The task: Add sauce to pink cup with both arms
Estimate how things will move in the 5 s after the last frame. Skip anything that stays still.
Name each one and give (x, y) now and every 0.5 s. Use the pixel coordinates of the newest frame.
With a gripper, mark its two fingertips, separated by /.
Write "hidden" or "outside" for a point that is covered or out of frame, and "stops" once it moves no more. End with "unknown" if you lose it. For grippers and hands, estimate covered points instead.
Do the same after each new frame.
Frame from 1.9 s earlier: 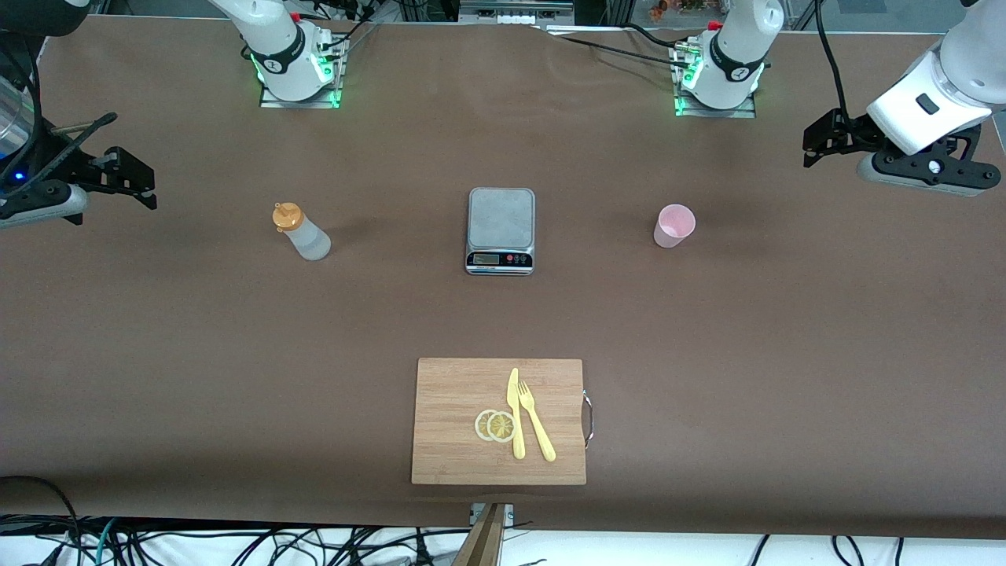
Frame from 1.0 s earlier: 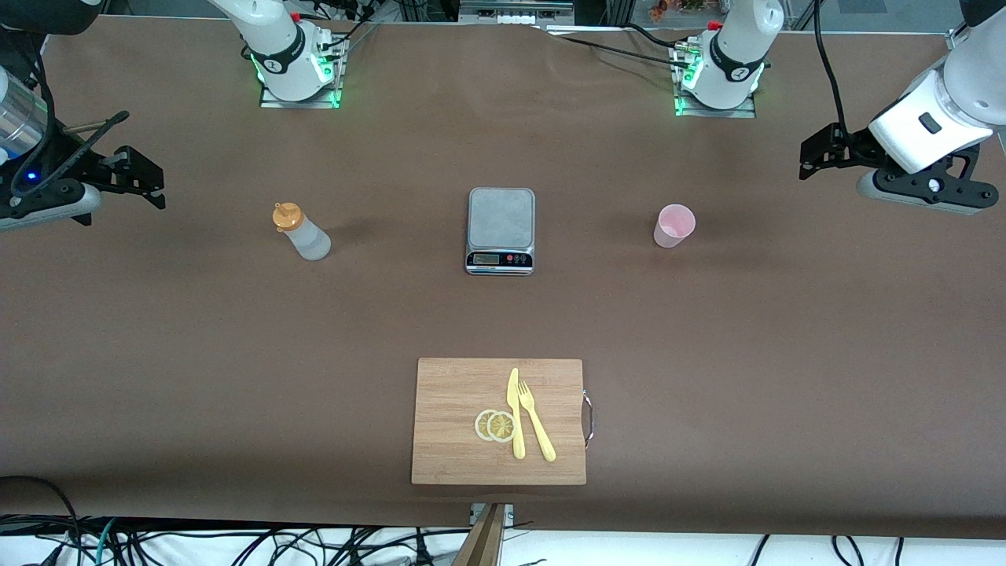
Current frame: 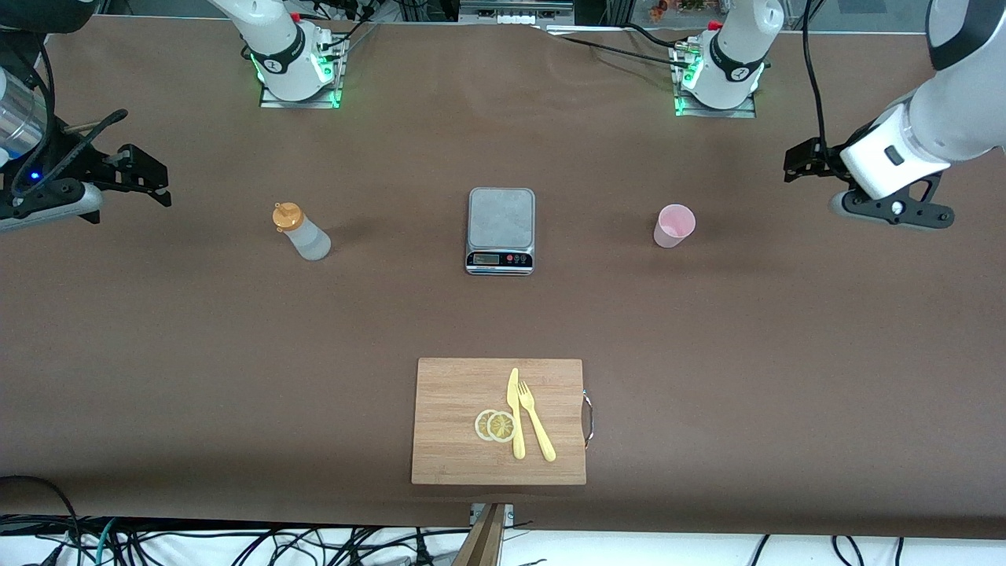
pink cup: (674, 226) (674, 226) (674, 226) (674, 226) (673, 226) (665, 226) (630, 224) (596, 222) hidden hidden hidden
robot's left gripper: (790, 175)/(849, 186) (748, 205)/(799, 215) (690, 202)/(733, 214) (678, 212)/(718, 223) (673, 220)/(707, 229) (684, 225)/(689, 226) (678, 227)/(680, 228) (613, 221)/(615, 222) (529, 206)/(530, 206) (521, 212)/(523, 212) (506, 207)/(529, 208)

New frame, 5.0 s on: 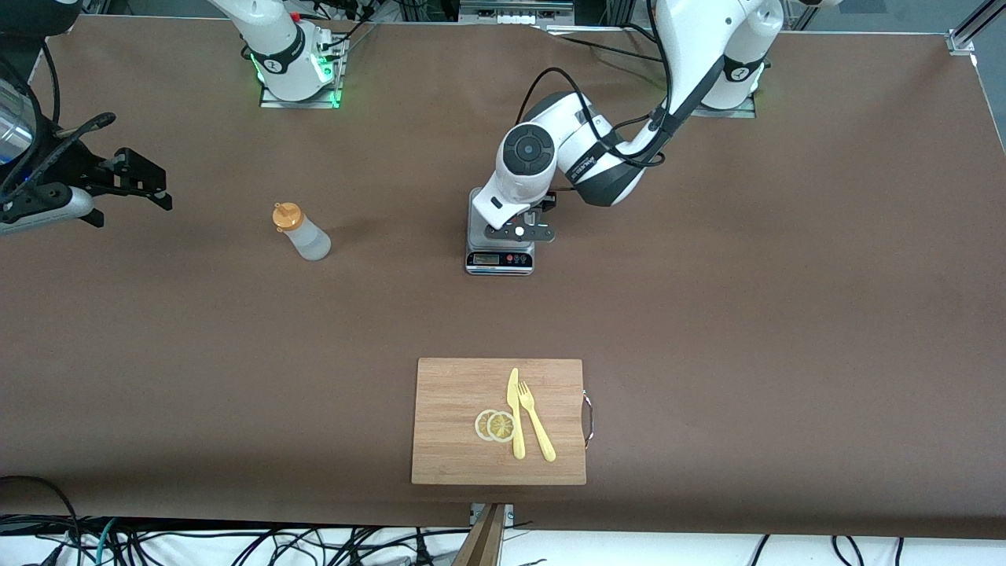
robot's left gripper: (506, 207)/(529, 208) (503, 197)/(547, 198) (559, 176)/(611, 171) (683, 180)/(743, 166) (788, 199)/(851, 201) (824, 187)/(889, 193) (819, 187)/(882, 195) (812, 186)/(875, 194) (799, 183)/(862, 193) stops
robot's right gripper: (103, 221)/(167, 205) (103, 221)/(166, 205) (100, 220)/(163, 205) (94, 213)/(158, 204) stops

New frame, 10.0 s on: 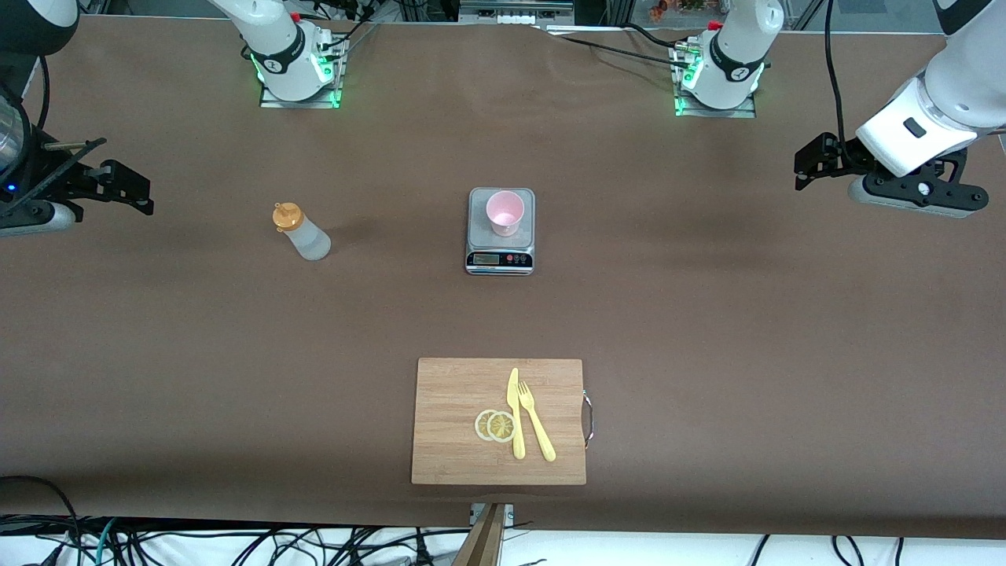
robot's right gripper: (82, 216)/(147, 209) (75, 215)/(140, 210) (105, 204)/(158, 172) (132, 213)/(165, 164) (164, 249)/(182, 200) (208, 242)/(216, 196) (243, 236)/(246, 193) (280, 241)/(279, 199) (294, 241)/(293, 201) (305, 246)/(303, 207) (310, 248)/(309, 219)

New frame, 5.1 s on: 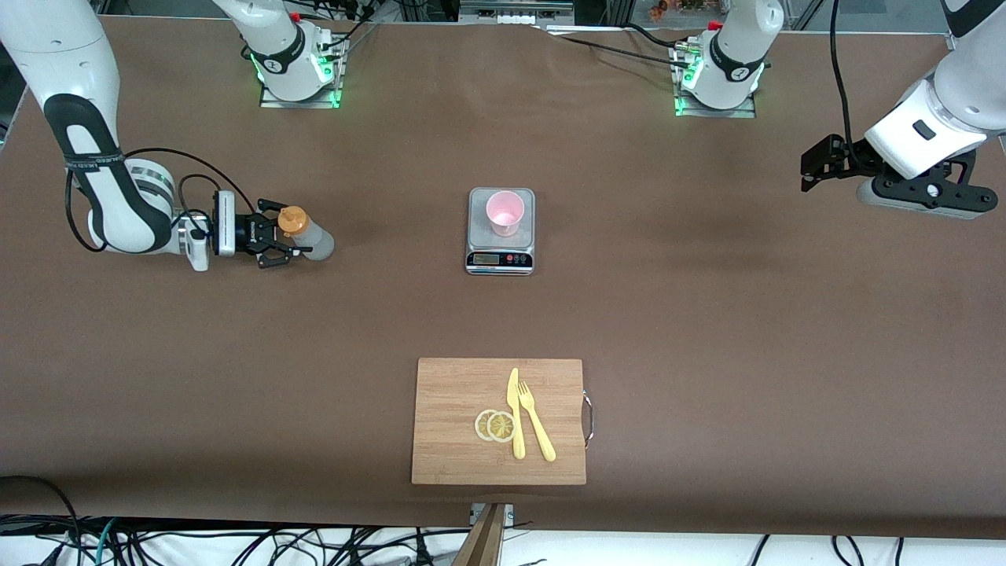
sauce bottle with orange cap: (307, 233) (310, 248) (324, 253) (357, 243) (391, 228) (404, 214) (408, 203) (418, 198) (425, 194) (430, 189) (430, 185)
robot's right gripper: (311, 248)/(310, 223) (314, 259)/(313, 241) (325, 266)/(326, 248) (350, 254)/(353, 235) (378, 237)/(383, 219) (391, 222)/(396, 205) (392, 214)/(397, 196) (409, 209)/(414, 192) (409, 203)/(414, 186) (417, 198)/(423, 182) (419, 191)/(424, 174)

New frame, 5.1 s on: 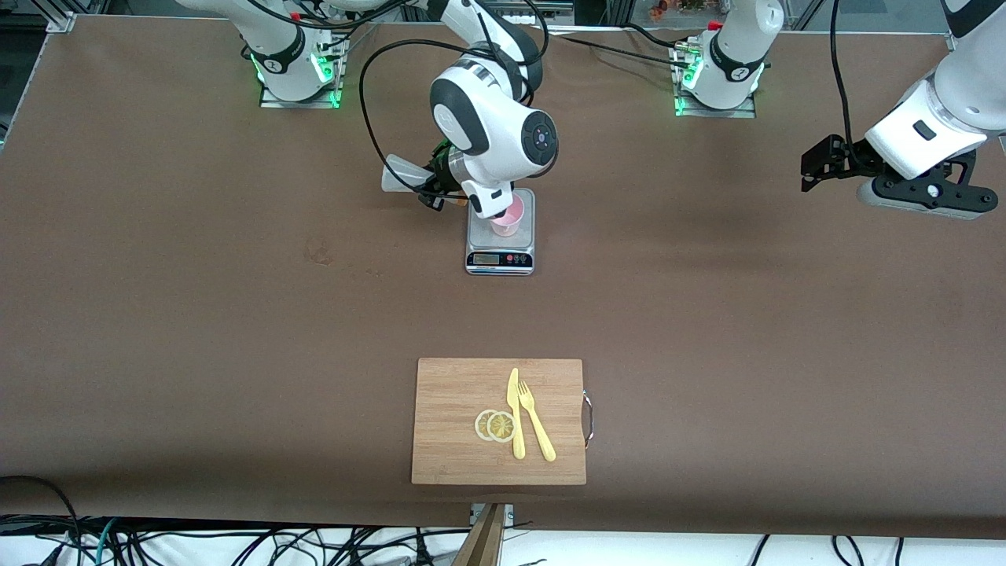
sauce bottle with orange cap: (429, 184) (435, 187) (437, 188) (429, 199) (400, 210) (312, 215) (248, 228) (237, 237) (253, 244) (268, 251) (281, 256)
robot's left gripper: (807, 185)/(869, 195) (807, 185)/(869, 195) (807, 185)/(869, 195) (807, 185)/(869, 195) (807, 185)/(869, 194) (807, 185)/(869, 194) (806, 183)/(869, 193) (804, 185)/(866, 195) (804, 185)/(866, 195) (801, 172)/(862, 181) (788, 172)/(848, 183)
robot's right gripper: (417, 191)/(422, 174) (423, 193)/(428, 177) (425, 196)/(430, 179) (421, 205)/(427, 188) (391, 217)/(399, 198) (300, 223)/(304, 204) (252, 239)/(251, 220) (244, 245)/(242, 230) (251, 253)/(249, 239) (273, 263)/(271, 248) (287, 265)/(284, 247)

